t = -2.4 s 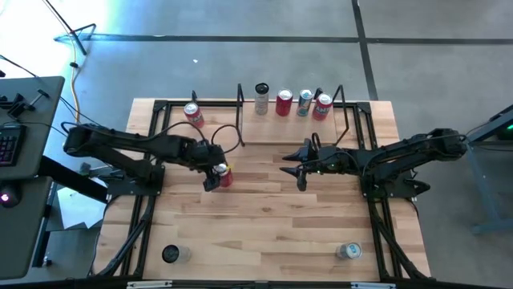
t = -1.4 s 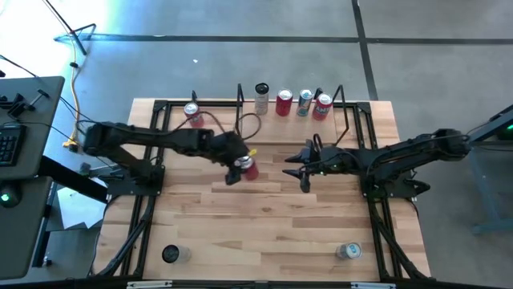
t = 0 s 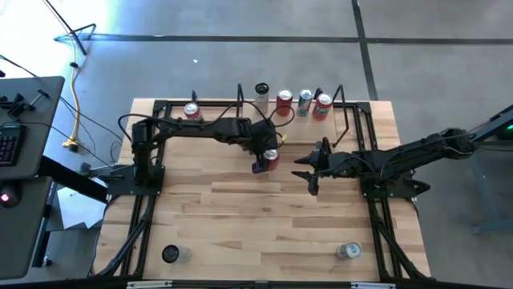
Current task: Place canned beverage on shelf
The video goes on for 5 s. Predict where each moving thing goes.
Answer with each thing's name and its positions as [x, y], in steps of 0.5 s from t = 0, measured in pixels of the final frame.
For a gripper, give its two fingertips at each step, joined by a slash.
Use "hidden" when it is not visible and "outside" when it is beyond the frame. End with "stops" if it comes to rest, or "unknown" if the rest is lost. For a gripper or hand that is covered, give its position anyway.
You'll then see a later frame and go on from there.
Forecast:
red soda can: [271, 159] [270, 158] [270, 157] [270, 157] [270, 157] [273, 154] [281, 136] [284, 128] stops
robot's left gripper: [269, 146]/[270, 163] [267, 134]/[269, 153] [242, 141]/[244, 160] [224, 142]/[226, 161] [224, 142]/[226, 161] [224, 143]/[226, 161] [224, 143]/[225, 162] [224, 143]/[226, 162] [224, 145]/[225, 163] stops
robot's right gripper: [292, 172]/[294, 163] [288, 174]/[291, 161] [274, 164]/[278, 149] [264, 158]/[270, 144] [265, 158]/[270, 145] [271, 153]/[274, 142] [280, 130]/[283, 119] [281, 126]/[284, 115] [280, 124]/[284, 111] [280, 124]/[284, 112] [280, 113]/[285, 101]

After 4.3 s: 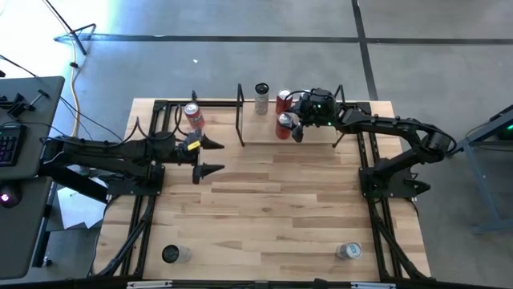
robot's left gripper: [225, 147]/[225, 166] [225, 148]/[225, 167] [225, 148]/[225, 167] [225, 149]/[225, 168] [225, 151]/[224, 169] [225, 151]/[225, 169] [225, 149]/[227, 165] [231, 160]/[231, 161] [226, 175]/[226, 179] [217, 202]/[215, 213] [196, 229]/[194, 240]
robot's right gripper: [280, 124]/[284, 111] [280, 118]/[284, 105] [281, 109]/[286, 98] [283, 105]/[283, 104] [289, 99]/[289, 99] [287, 102]/[287, 102] [287, 118]/[287, 118] [287, 134]/[287, 134] [275, 155]/[275, 155] [274, 166]/[274, 166] [274, 168]/[274, 168]

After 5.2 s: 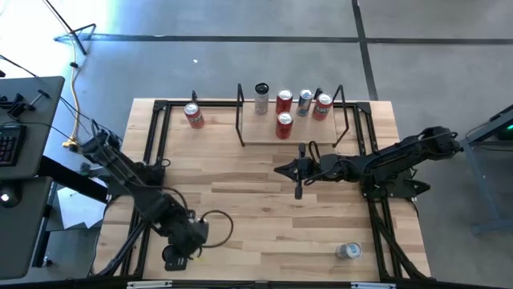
silver can with black top: [176, 254] hidden hidden hidden hidden hidden hidden [231, 163] [233, 162] stops
robot's left gripper: [190, 246]/[188, 255] [185, 246]/[185, 262] [170, 241]/[173, 262] [172, 242]/[176, 262] [170, 240]/[175, 260] [169, 237]/[173, 256] [205, 205]/[209, 218] [225, 153]/[232, 163] [229, 152]/[235, 164] [233, 153]/[238, 166] [234, 151]/[238, 168]
robot's right gripper: [274, 169]/[274, 169] [275, 179]/[275, 179] stops

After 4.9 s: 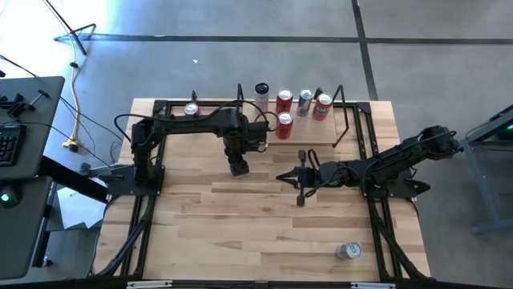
silver can with black top: [236, 164] [236, 164] [236, 164] [236, 164] [236, 164] [236, 164] [240, 159] [251, 142] [261, 117] stops
robot's left gripper: [234, 153]/[239, 170] [237, 139]/[242, 158] [233, 153]/[236, 172] [224, 152]/[225, 171] stops
robot's right gripper: [276, 178]/[276, 178] [276, 174]/[276, 174] [266, 177]/[267, 170] [237, 170]/[244, 154] [231, 165]/[239, 149] [230, 167]/[236, 151] [230, 164]/[234, 152] [243, 140]/[246, 126] [258, 114]/[259, 102] stops

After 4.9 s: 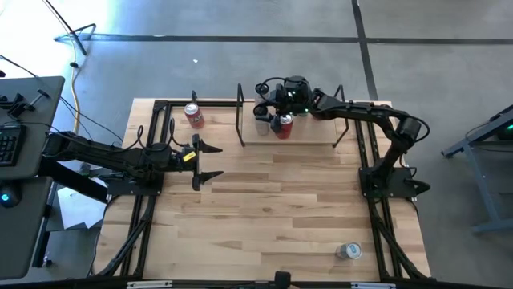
slim blue and silver can: [349, 251] [349, 251] [349, 251] [349, 251] [349, 251] [349, 251] [349, 251] [349, 251] [343, 254] [333, 243] [317, 176]
robot's left gripper: [223, 151]/[224, 172] [223, 151]/[224, 172] [220, 142]/[224, 160] [219, 141]/[220, 146] [220, 148]/[221, 148] [221, 149]/[221, 149] [225, 154]/[225, 154] stops
robot's right gripper: [256, 117]/[258, 106] [255, 116]/[258, 104] [251, 109]/[254, 96] [266, 115]/[266, 114] [309, 175]/[309, 175] [341, 228]/[348, 220] [349, 254]/[362, 243] [348, 253]/[361, 242] [347, 253]/[357, 244] [334, 242]/[341, 231] [314, 180]/[318, 168]

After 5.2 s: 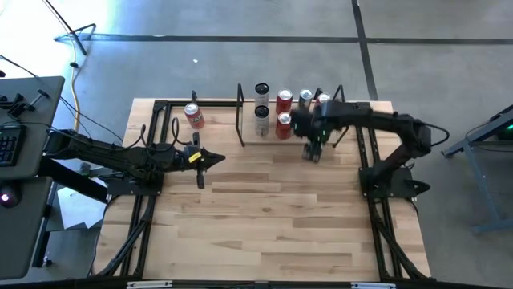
slim blue and silver can: [310, 149] [303, 121] stops
robot's left gripper: [226, 158]/[226, 158] [226, 158]/[226, 158] [226, 158]/[226, 158] [226, 158]/[226, 158] [226, 158]/[226, 158] [226, 158]/[226, 158] [225, 151]/[225, 151] [203, 126]/[203, 126] [191, 111]/[196, 115] [181, 104]/[193, 113] [183, 105]/[196, 112]
robot's right gripper: [311, 152]/[315, 142] [306, 121]/[310, 111] [304, 122]/[306, 112] [301, 121]/[303, 110] [303, 122]/[306, 111] [302, 123]/[306, 110] [299, 116]/[302, 102] [295, 109]/[295, 108] [296, 142]/[296, 142] stops

